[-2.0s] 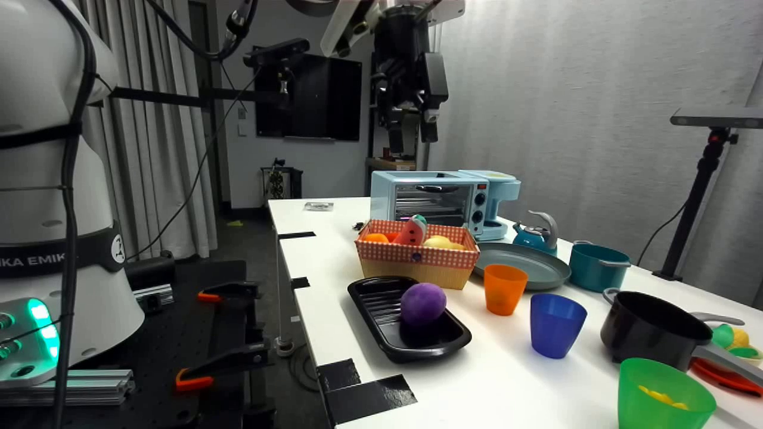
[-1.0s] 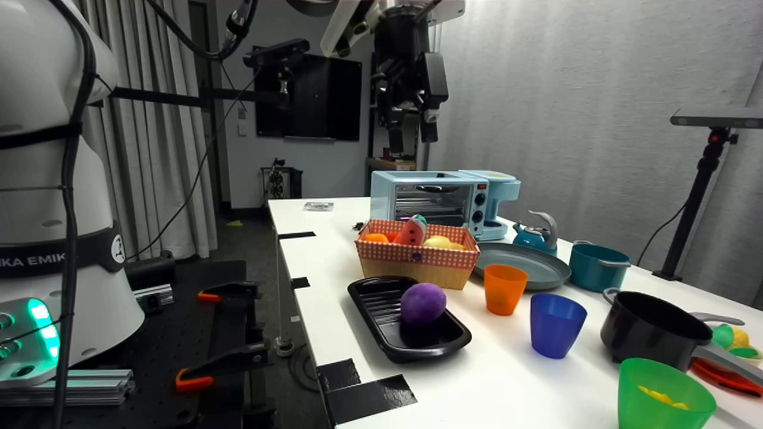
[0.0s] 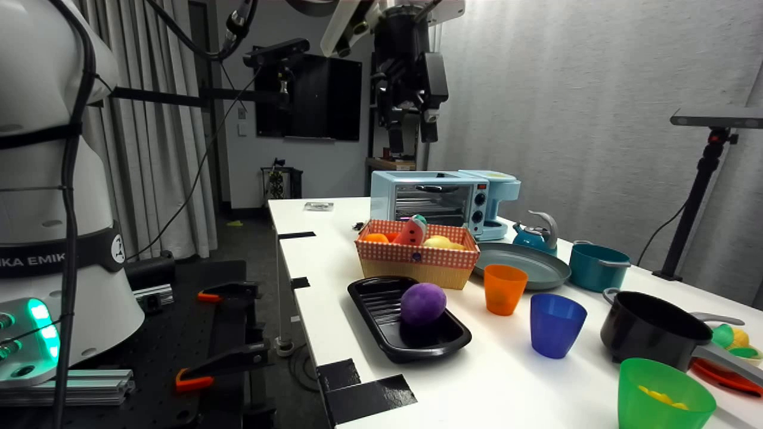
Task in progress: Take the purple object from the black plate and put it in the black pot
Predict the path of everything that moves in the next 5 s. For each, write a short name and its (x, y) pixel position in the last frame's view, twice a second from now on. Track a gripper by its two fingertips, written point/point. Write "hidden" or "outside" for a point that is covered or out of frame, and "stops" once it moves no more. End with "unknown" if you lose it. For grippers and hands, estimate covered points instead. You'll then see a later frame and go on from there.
purple plush eggplant: (422, 304) (422, 304) (422, 304) (422, 304) (422, 304) (422, 304) (419, 304) (415, 304) (416, 297) (420, 287) (427, 272)
gripper: (430, 142)/(400, 153) (426, 151)/(396, 160) (412, 186)/(386, 184) (412, 227)/(388, 218) (408, 263)/(386, 248) (417, 284)/(394, 267) (429, 298)/(405, 279) (427, 313)/(404, 292) (418, 320)/(406, 307) (419, 311)/(412, 304) (432, 284)/(425, 279)

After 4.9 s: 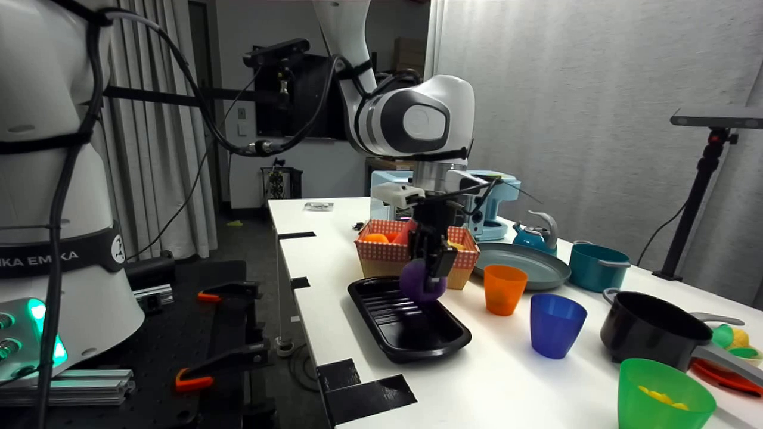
purple plush eggplant: (423, 280) (437, 260) (454, 253) (467, 249) (470, 248) (470, 248) (479, 254) (534, 262) (589, 270) (640, 274) (664, 268)
black pot with grey handle: (657, 332) (657, 332) (657, 332) (657, 332) (657, 332) (657, 332) (657, 332) (657, 333) (661, 333) (669, 333) (681, 332)
gripper: (427, 293)/(420, 287) (443, 268)/(436, 264) (461, 266)/(454, 262) (476, 260)/(468, 256) (476, 261)/(468, 256) (476, 261)/(468, 256) (481, 266)/(473, 262) (541, 274)/(530, 271) (603, 287)/(589, 284) (652, 288)/(637, 284) (680, 281)/(665, 279)

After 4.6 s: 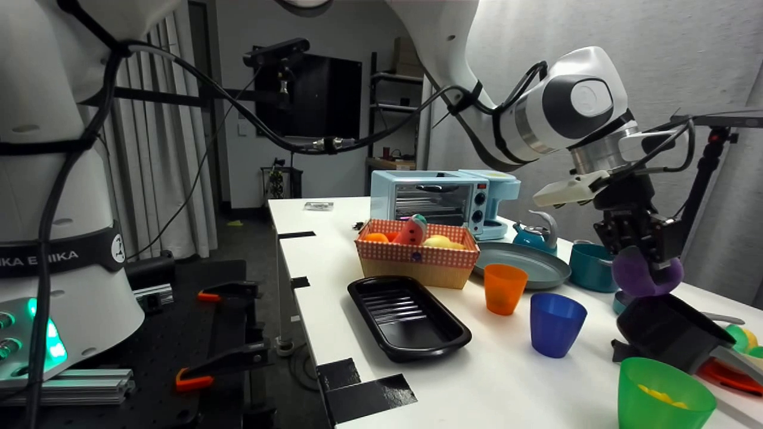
purple plush eggplant: (647, 271) (666, 268) (660, 266) (656, 265) (652, 264) (648, 260) (641, 267) (643, 276) (655, 281) (659, 285) (668, 332)
gripper: (660, 284)/(645, 281) (682, 281)/(666, 278) (674, 279)/(659, 276) (669, 279)/(655, 276) (666, 276)/(652, 275) (661, 271)/(647, 269) (655, 279)/(641, 277) (654, 289)/(640, 287) (670, 292)/(656, 290) (676, 295)/(654, 293) (685, 292)/(639, 288)

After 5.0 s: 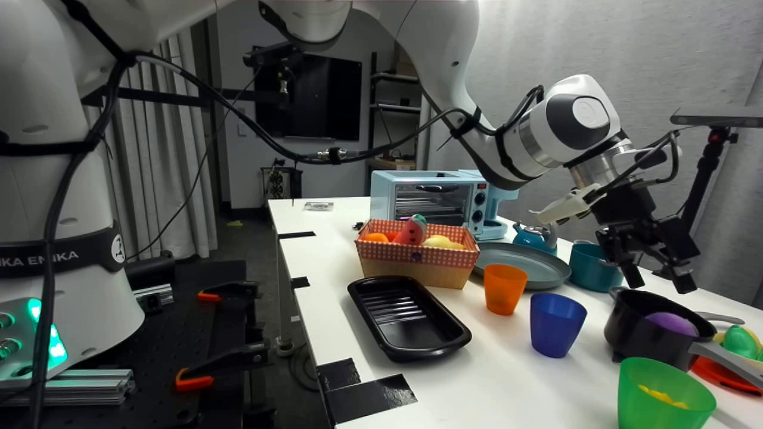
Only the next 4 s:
gripper: (685, 292)/(639, 288) (688, 291)/(642, 287) (691, 277)/(644, 274) (669, 262)/(626, 259) (605, 260)/(572, 254) (538, 256)/(514, 248) (498, 244)/(477, 237) (485, 240)/(466, 233) (479, 244)/(460, 236)

